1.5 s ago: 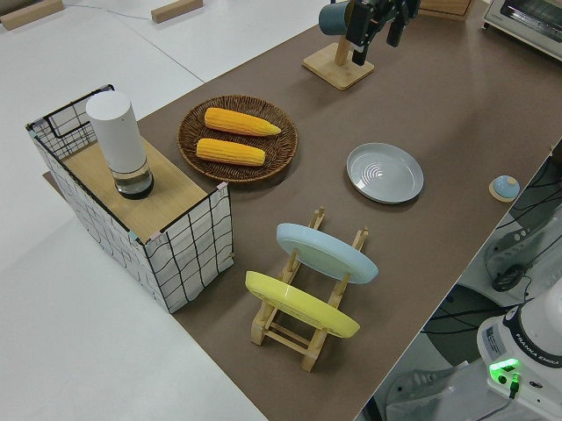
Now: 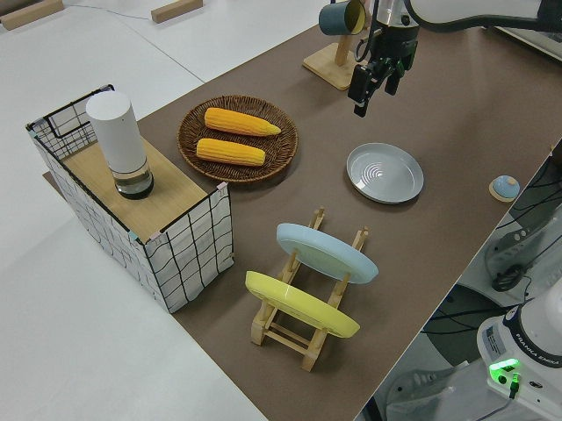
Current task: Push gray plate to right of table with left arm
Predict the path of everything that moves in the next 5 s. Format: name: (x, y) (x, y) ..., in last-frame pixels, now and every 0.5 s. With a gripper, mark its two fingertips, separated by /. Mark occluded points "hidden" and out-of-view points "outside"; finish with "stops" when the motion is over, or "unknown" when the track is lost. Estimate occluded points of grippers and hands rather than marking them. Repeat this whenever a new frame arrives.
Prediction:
gray plate: (385, 173) (385, 173) (385, 173) (385, 173) (385, 173) (385, 174) (385, 175) (394, 168) (413, 141) (431, 116) (446, 95)
robot gripper: (360, 115)/(390, 93) (362, 149)/(389, 127) (362, 180)/(388, 157) (361, 194)/(385, 170) (359, 202)/(382, 176) (361, 202)/(376, 184) (364, 196)/(369, 191) (375, 188)/(379, 183) (396, 161)/(400, 157) (418, 135)/(421, 131) (436, 114)/(439, 110)

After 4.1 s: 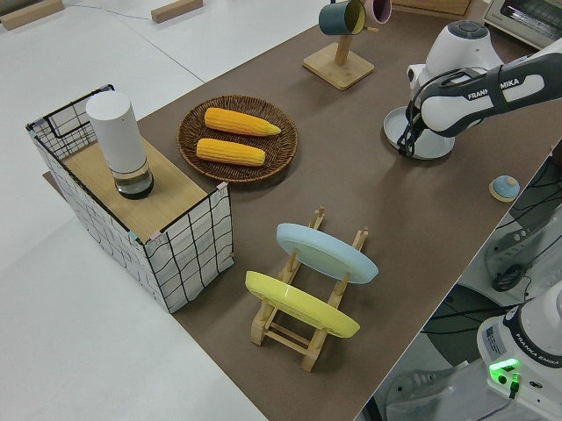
gray plate: (419, 132) (435, 109) (448, 93) (455, 86) (462, 80) stops
robot gripper: (403, 153)/(407, 148) (423, 129)/(426, 125) (438, 112)/(441, 108) (445, 106)/(449, 102) (453, 100)/(457, 96) (442, 97)/(449, 88) (430, 95)/(442, 80) (415, 92)/(431, 72) (390, 86)/(410, 65) (374, 79)/(399, 59) (358, 71)/(388, 52)

